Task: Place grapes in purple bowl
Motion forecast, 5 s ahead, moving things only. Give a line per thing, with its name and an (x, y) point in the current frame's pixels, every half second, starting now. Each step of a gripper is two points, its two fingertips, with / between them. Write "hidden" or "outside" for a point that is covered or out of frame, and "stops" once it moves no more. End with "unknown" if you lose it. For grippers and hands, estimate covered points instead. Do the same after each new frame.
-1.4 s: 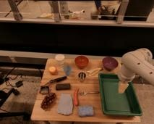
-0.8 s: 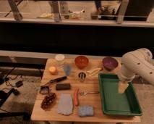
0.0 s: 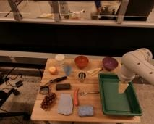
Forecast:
robot's right gripper: (120, 91)/(115, 73) (120, 91)/(115, 73) (120, 91)/(115, 73) (120, 91)/(115, 73) (116, 91)/(111, 74) (102, 94)/(95, 76) (84, 99)/(75, 81) (85, 98)/(75, 81) (81, 99)/(71, 82) (66, 99)/(55, 83) (56, 101)/(43, 88)

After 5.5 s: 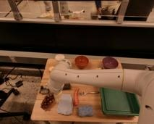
robot's right gripper: (56, 101)/(43, 88) (52, 105)/(38, 92) (48, 108)/(32, 97) (48, 108)/(32, 98) (49, 107)/(33, 98) (51, 107)/(35, 100) (52, 107)/(36, 99) (51, 107)/(35, 99) (50, 108)/(35, 100) (51, 108)/(35, 101) (49, 107)/(36, 102)

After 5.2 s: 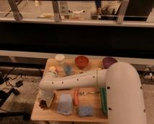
bunch of dark red grapes: (47, 101) (47, 101) (47, 101) (47, 100) (47, 98) (48, 97) (49, 95) (50, 93) (53, 90) (57, 87) (61, 84)
robot's right gripper: (48, 107)/(36, 102) (48, 108)/(36, 103) (44, 106)/(39, 105) (43, 105)/(41, 104) (44, 103)/(42, 102) (45, 101)/(43, 100) (46, 99)/(44, 98) (48, 97)/(46, 96) (50, 94)/(48, 93) (56, 88)/(55, 86) (60, 84)/(58, 82)

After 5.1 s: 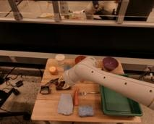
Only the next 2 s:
bunch of dark red grapes: (62, 83) (62, 83) (69, 78) (79, 70) (81, 69)
robot's right gripper: (60, 84)/(58, 82) (60, 84)/(58, 83) (67, 78)/(65, 76) (77, 70)/(76, 67) (79, 69)/(78, 67)

